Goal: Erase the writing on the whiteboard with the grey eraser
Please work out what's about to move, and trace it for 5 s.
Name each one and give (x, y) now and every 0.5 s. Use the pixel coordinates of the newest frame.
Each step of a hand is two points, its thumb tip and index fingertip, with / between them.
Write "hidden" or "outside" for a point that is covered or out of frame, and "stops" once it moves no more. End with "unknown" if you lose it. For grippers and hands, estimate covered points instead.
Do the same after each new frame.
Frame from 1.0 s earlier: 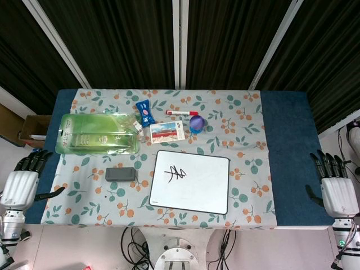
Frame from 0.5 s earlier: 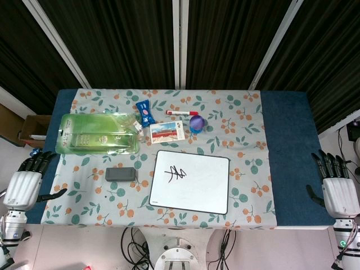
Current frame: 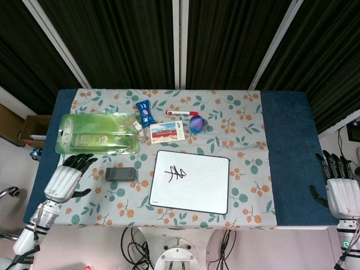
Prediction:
grey eraser: (120, 174) (120, 174) (120, 174) (121, 174) (120, 173) (120, 174) (124, 172) (148, 175) (166, 181) (171, 179) (170, 167)
left robot hand: (91, 190)/(97, 159) (112, 183)/(120, 157) (120, 182)/(127, 161) (121, 182)/(126, 166) (121, 181)/(126, 166) (120, 182)/(125, 166) (125, 180)/(129, 165) (146, 183)/(154, 168) (163, 188)/(173, 175) (169, 186)/(178, 172) (169, 174)/(177, 161)
right robot hand: (311, 186)/(316, 154) (314, 184)/(321, 152) (314, 184)/(320, 152) (313, 184)/(319, 153) (314, 184)/(319, 153) (313, 184)/(319, 153) (313, 184)/(318, 153) (316, 184)/(322, 153) (319, 184)/(326, 153) stops

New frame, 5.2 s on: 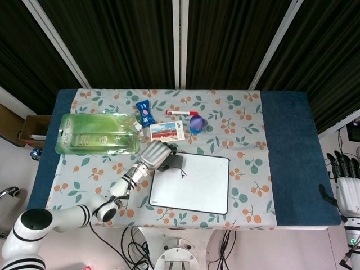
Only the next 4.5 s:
grey eraser: (169, 160) (176, 168) (179, 181) (180, 177) (180, 168) (177, 163) (175, 183) (133, 165) (108, 167) (109, 171)
left robot hand: (168, 168)/(175, 154) (175, 176)/(183, 162) (177, 188)/(186, 174) (179, 185)/(187, 171) (179, 175)/(186, 161) (177, 170)/(183, 157) (175, 190)/(182, 176) (134, 173)/(138, 157) (110, 174)/(112, 159) (107, 181)/(116, 153)
human hand: outside outside outside outside outside outside outside (12, 257)/(16, 258) (1, 124)/(7, 121) (7, 133)/(13, 122)

